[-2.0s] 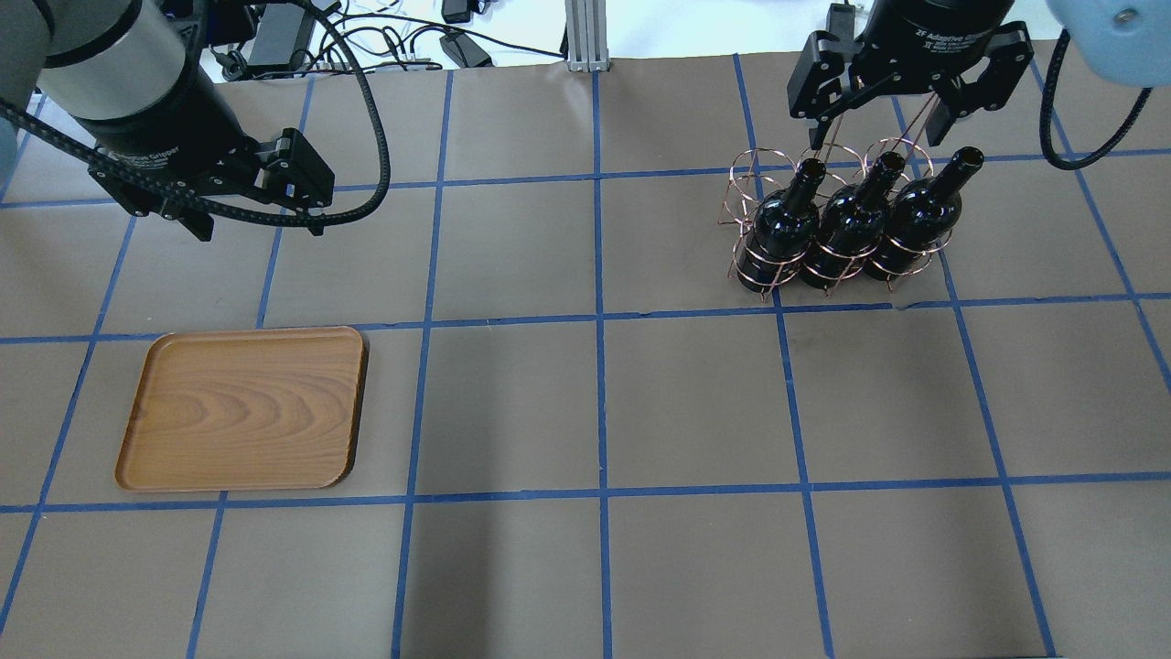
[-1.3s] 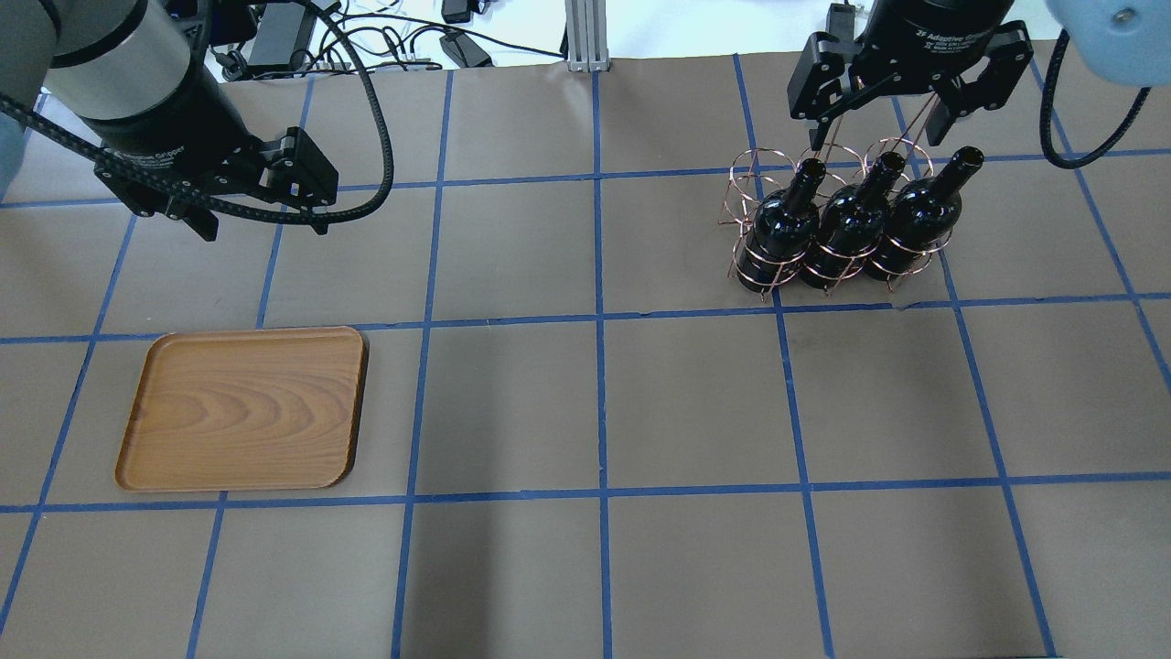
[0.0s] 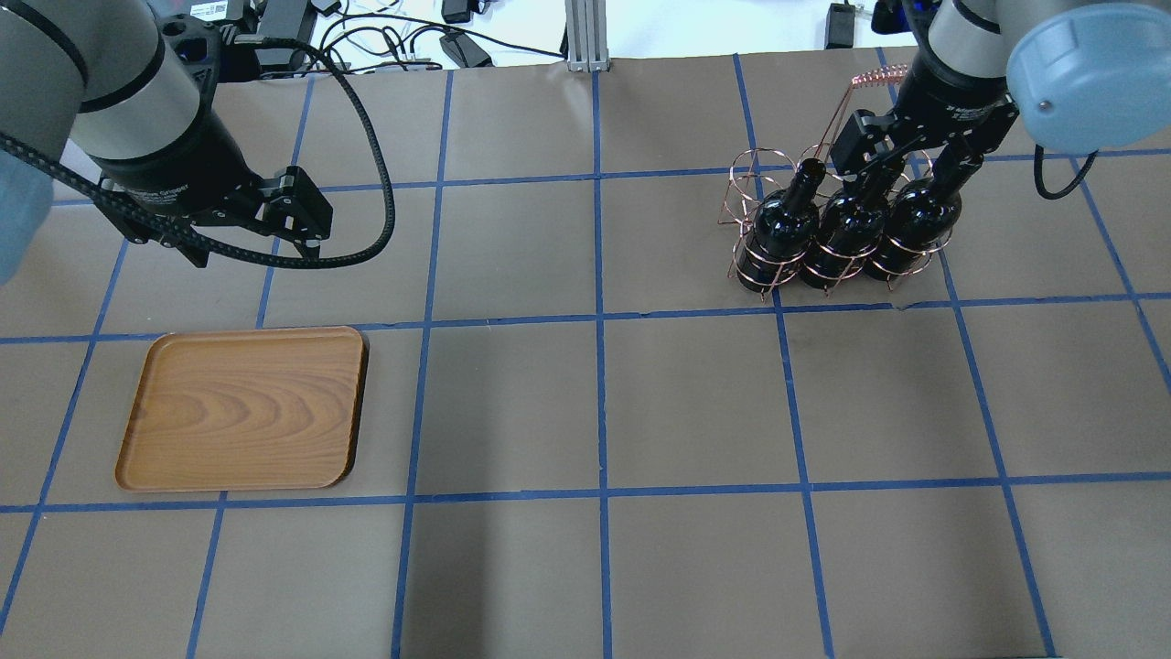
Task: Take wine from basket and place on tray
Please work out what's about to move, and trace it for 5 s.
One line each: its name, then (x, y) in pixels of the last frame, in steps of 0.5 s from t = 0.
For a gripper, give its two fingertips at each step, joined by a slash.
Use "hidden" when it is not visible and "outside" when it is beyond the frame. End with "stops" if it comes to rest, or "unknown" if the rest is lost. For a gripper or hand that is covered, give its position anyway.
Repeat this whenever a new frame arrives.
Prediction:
dark wine bottle: (851, 223) (851, 223) (851, 223) (851, 223) (851, 222) (863, 194) (892, 201) (850, 286) (698, 329) (585, 304) (545, 298)
robot's left gripper: (210, 260)/(312, 258) (222, 258)/(322, 254) (234, 261)/(334, 256) (232, 262)/(331, 259) (231, 262)/(331, 259) (230, 261)/(329, 258) (230, 259)/(329, 256) (227, 259)/(326, 254) (215, 248)/(314, 248) stops
robot's right gripper: (855, 184)/(939, 172) (851, 177)/(923, 169) (853, 169)/(914, 163) (864, 179)/(894, 176) (865, 178)/(893, 175) (885, 137)/(916, 134) (934, 109)/(971, 106) (871, 218)/(908, 219) (694, 274)/(728, 277) (573, 251)/(604, 257) (483, 233)/(511, 242)

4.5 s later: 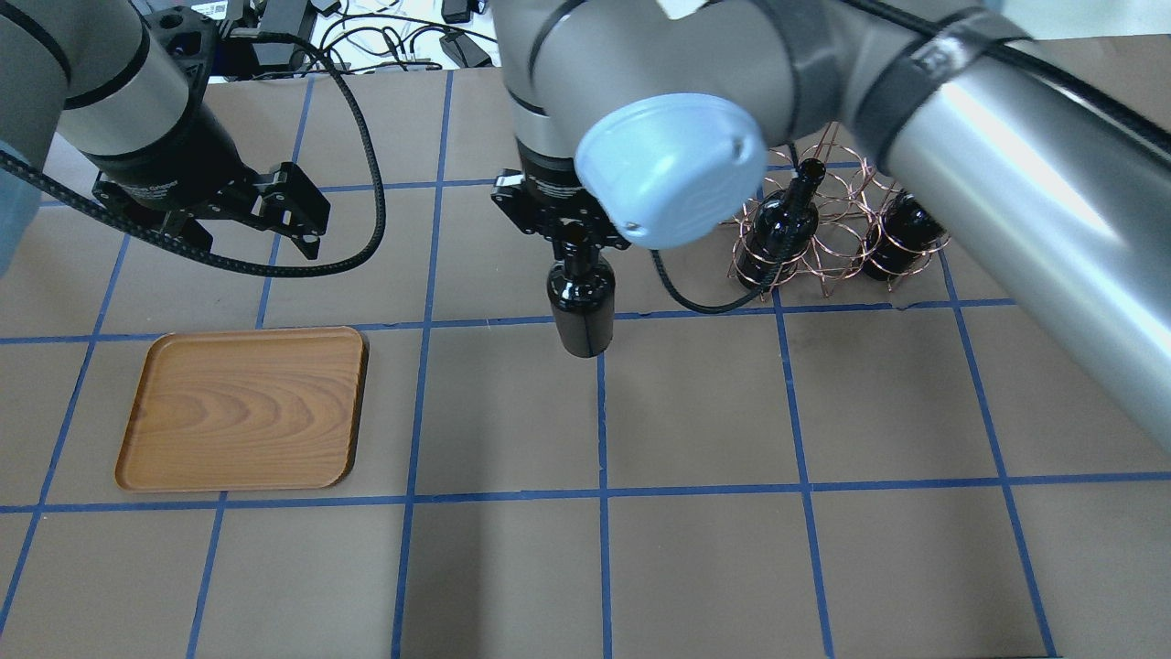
dark wine bottle: (582, 304) (544, 297) (505, 291) (479, 286) (464, 290) (450, 299) (438, 311) (429, 321) stops
robot's left gripper: (213, 250)/(312, 251) (211, 252)/(310, 253) (211, 253)/(310, 255) (210, 253)/(310, 255) (210, 252)/(309, 254) (188, 244)/(287, 249) (151, 244)/(249, 252) (120, 254)/(220, 262) (83, 259)/(183, 265) (72, 264)/(173, 270) (87, 265)/(185, 268)
robot's right gripper: (570, 250)/(601, 256) (482, 234)/(510, 243) (465, 234)/(492, 244) (461, 233)/(487, 244) (443, 236)/(469, 247) (427, 255)/(453, 266) (417, 270)/(443, 281) (405, 283)/(431, 293) (402, 279)/(440, 295) (402, 216)/(478, 252) (513, 180)/(606, 202)

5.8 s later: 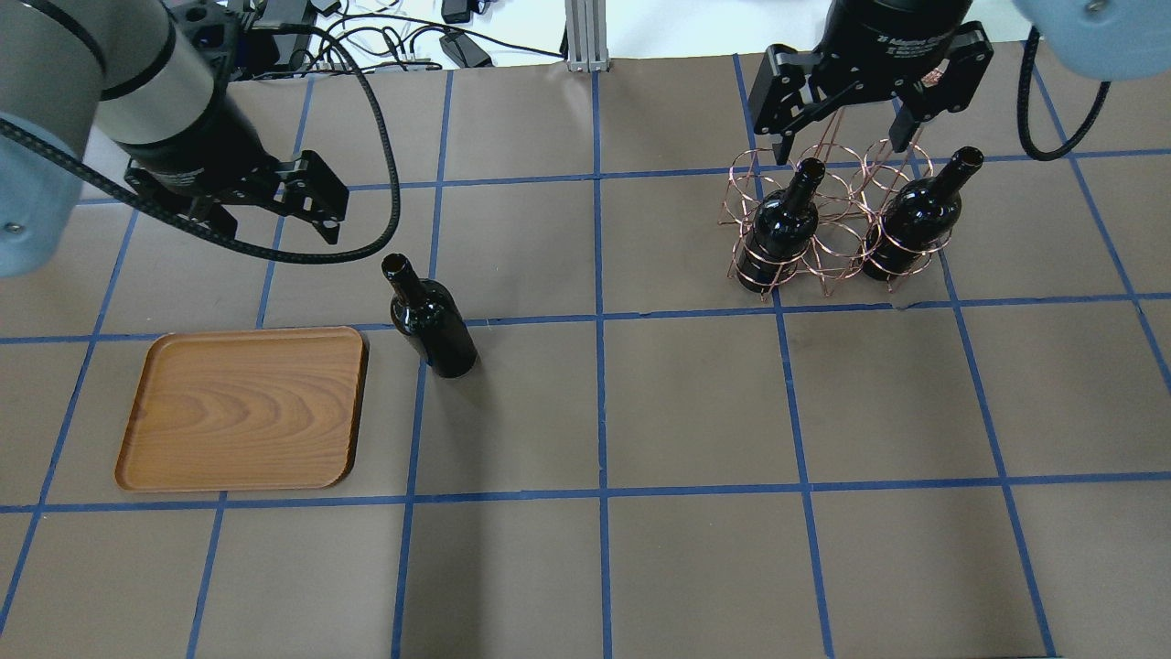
dark wine bottle: (432, 322) (432, 322) (432, 322) (432, 322) (432, 322) (431, 322) (430, 321) (415, 305) (348, 276) (228, 306) (201, 349)
robot's left gripper: (238, 235)/(332, 237) (315, 241)/(405, 244) (345, 253)/(429, 257) (362, 287)/(438, 291) (376, 289)/(437, 292) (385, 288)/(438, 290) (391, 291)/(429, 293) (390, 282)/(419, 284) (306, 233)/(335, 237) (171, 259)/(198, 265) (137, 312)/(163, 317)
robot's right gripper: (781, 154)/(890, 143) (799, 141)/(907, 129) (802, 141)/(910, 129) (804, 143)/(913, 131) (809, 142)/(920, 129) (814, 146)/(927, 133) (821, 149)/(934, 135) (825, 148)/(939, 134) (815, 147)/(926, 135) (805, 144)/(916, 139) (804, 146)/(916, 142)

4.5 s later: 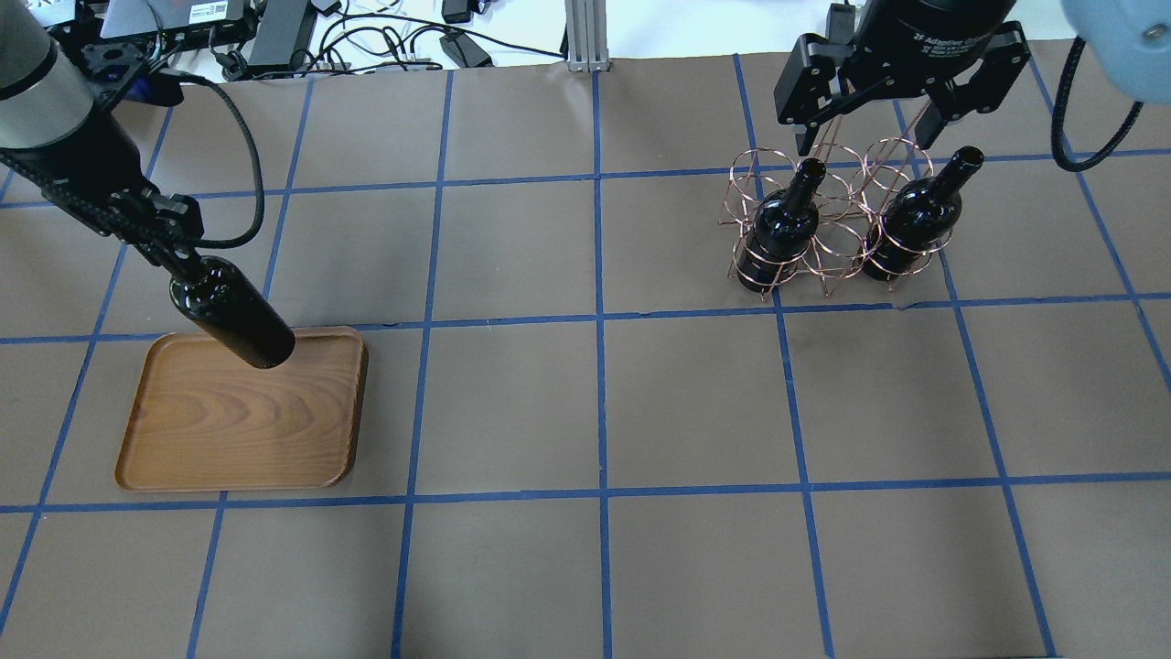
dark wine bottle: (225, 308) (201, 350) (203, 368) (200, 373) stops
robot's left gripper: (170, 261)/(197, 267) (136, 313)/(162, 317) (140, 329)/(165, 333) (137, 333)/(162, 338) (129, 328)/(164, 334) (76, 306)/(155, 318) (57, 277)/(153, 272) (161, 249)/(263, 253) (232, 245)/(333, 255) (228, 247)/(330, 251) (218, 248)/(319, 249)

